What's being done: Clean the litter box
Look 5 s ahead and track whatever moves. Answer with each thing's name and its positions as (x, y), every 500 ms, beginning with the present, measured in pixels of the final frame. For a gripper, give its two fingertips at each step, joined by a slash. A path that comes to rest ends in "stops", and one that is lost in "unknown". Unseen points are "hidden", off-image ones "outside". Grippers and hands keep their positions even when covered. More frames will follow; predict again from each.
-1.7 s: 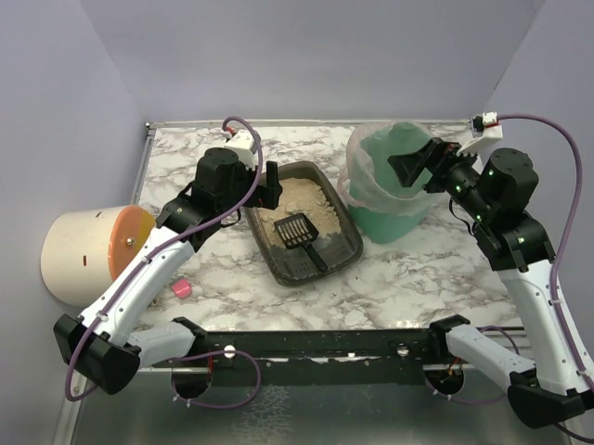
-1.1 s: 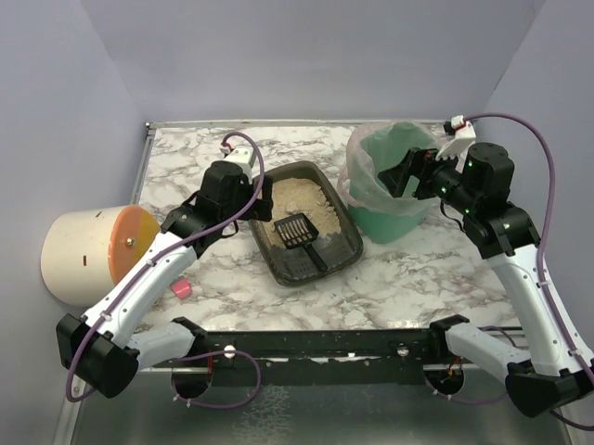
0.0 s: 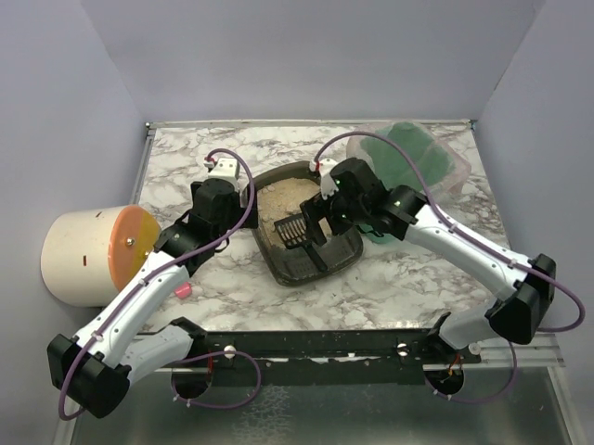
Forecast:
black slotted litter scoop: (300, 237) (300, 237) (299, 236) (297, 234) (306, 228) (313, 233) (316, 248) (317, 246) (315, 245) (304, 233) (294, 224)
robot's left gripper: (218, 205)/(254, 207) (215, 204)/(250, 206) (214, 203)/(250, 205) (214, 203)/(250, 205) (220, 191)/(256, 193) (248, 186)/(281, 193) (276, 234)/(296, 239) (295, 241)/(302, 242) (300, 242)/(301, 242) (285, 230)/(285, 230) (276, 220)/(276, 220)
robot's right gripper: (307, 236)/(332, 217) (302, 250)/(321, 242) (302, 253)/(315, 248) (306, 248)/(310, 247) (319, 236)/(324, 233) (331, 245)/(334, 239) (335, 256)/(337, 248) (337, 258)/(338, 250) (337, 256)/(339, 248) (334, 249)/(355, 215) (330, 207)/(357, 193)

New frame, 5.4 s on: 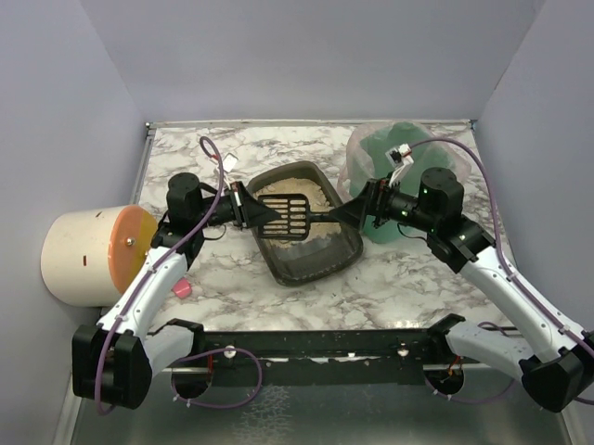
black slotted litter scoop: (296, 217) (299, 212) (303, 207) (306, 214) (307, 212) (308, 213) (311, 213) (326, 211) (332, 214) (324, 217) (319, 212)
robot's left gripper: (280, 214)/(280, 214) (283, 206)/(284, 206) (287, 202)/(287, 202) (291, 207)/(291, 207) (291, 205)/(292, 205) (292, 206)/(292, 206) (289, 203)/(296, 207) (262, 193)/(286, 194) (236, 202)/(266, 200) (228, 208)/(260, 206) (231, 212)/(264, 214)
robot's right gripper: (330, 212)/(348, 204) (337, 222)/(343, 213) (336, 222)/(340, 216) (338, 223)/(342, 219) (339, 225)/(342, 221) (342, 225)/(343, 223) (344, 224)/(346, 223) (354, 214)/(357, 214) (350, 218)/(354, 218) (339, 219)/(343, 220) (331, 214)/(334, 216)

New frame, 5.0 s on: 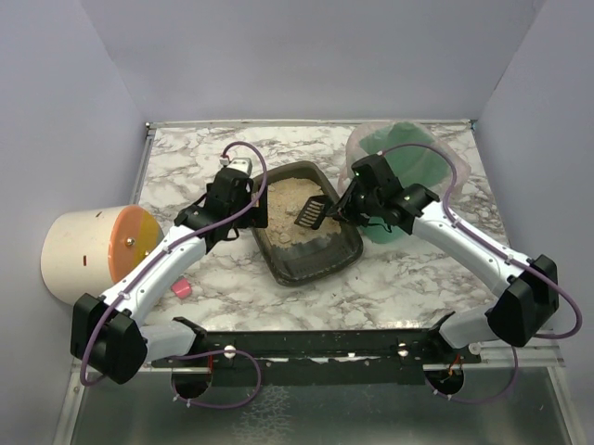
black slotted litter scoop: (319, 212) (316, 209) (317, 225) (316, 232) (320, 224) (317, 223) (310, 220) (303, 217) (296, 214) (297, 217) (304, 221)
green bin with plastic liner: (401, 178) (402, 177) (403, 177) (406, 175) (414, 171) (416, 169) (416, 167) (416, 164) (418, 161) (422, 161) (424, 161)
robot's right gripper: (331, 214)/(335, 217) (325, 208)/(328, 210) (326, 231)/(330, 234) (324, 235)/(328, 237) (336, 223)/(339, 226) (336, 229)/(339, 232) (327, 228)/(330, 231) (313, 218)/(315, 221) (306, 218)/(308, 221) (311, 226)/(313, 228) (320, 231)/(322, 234)

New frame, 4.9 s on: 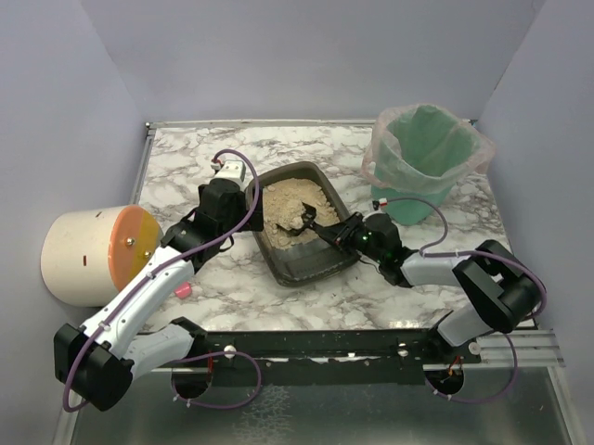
black slotted litter scoop: (303, 221) (311, 221) (317, 215) (317, 211) (316, 210) (316, 209) (316, 209) (310, 211) (310, 209) stops
beige litter clumps: (293, 213) (301, 215) (309, 210) (309, 206) (309, 206) (309, 205) (310, 206) (307, 209) (306, 206) (308, 202) (307, 200)
robot's right gripper: (318, 231)/(320, 233) (329, 235)/(330, 238) (340, 233)/(341, 235) (339, 232)/(339, 233) (339, 230)/(339, 232) stops

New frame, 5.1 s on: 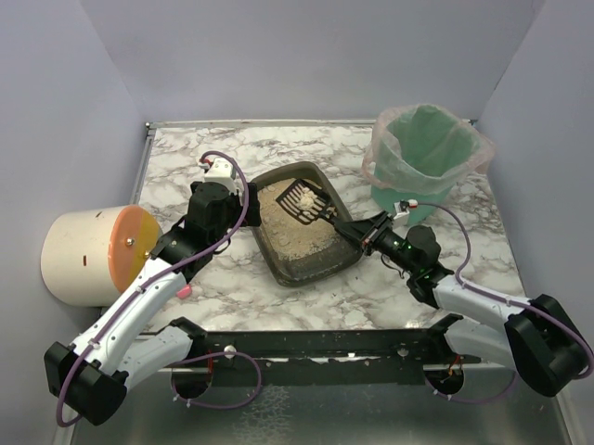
black slotted litter scoop: (313, 207) (318, 192) (370, 151) (413, 141) (443, 142) (448, 130) (442, 120) (413, 112) (351, 144) (332, 189) (322, 218)
beige litter clumps: (307, 200) (315, 183) (367, 139) (411, 132) (438, 139) hidden hidden hidden hidden hidden hidden
robot's right gripper: (336, 225)/(336, 227) (343, 211)/(343, 213) (381, 169)/(382, 172) (432, 168)/(434, 171) (445, 170)/(449, 173) (442, 159)/(448, 160) (439, 152)/(445, 151) (418, 136)/(424, 135) (365, 162)/(369, 162) (349, 197)/(353, 197) (337, 214)/(341, 215)

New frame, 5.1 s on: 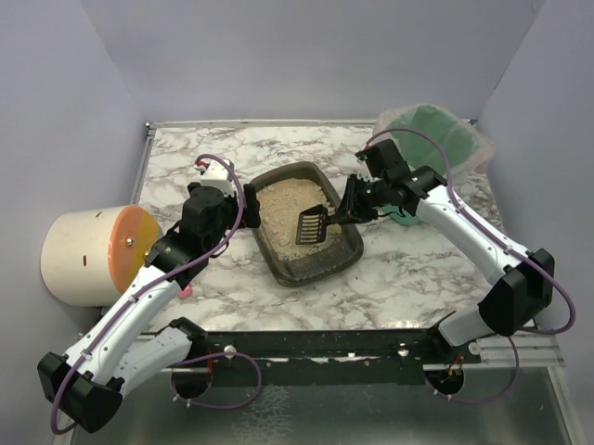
black slotted litter scoop: (320, 223) (312, 230) (303, 231) (298, 231) (292, 222) (288, 217) (289, 217) (301, 215) (312, 215) (315, 215) (316, 210)
robot's right gripper: (335, 221)/(339, 222) (332, 231)/(335, 233) (318, 232)/(321, 235) (312, 232)/(315, 235) (301, 223)/(303, 226) (300, 224)/(302, 226) (304, 226)/(305, 228) (321, 230)/(322, 232) (331, 232)/(332, 234) (336, 233)/(336, 235) (339, 229)/(340, 231)

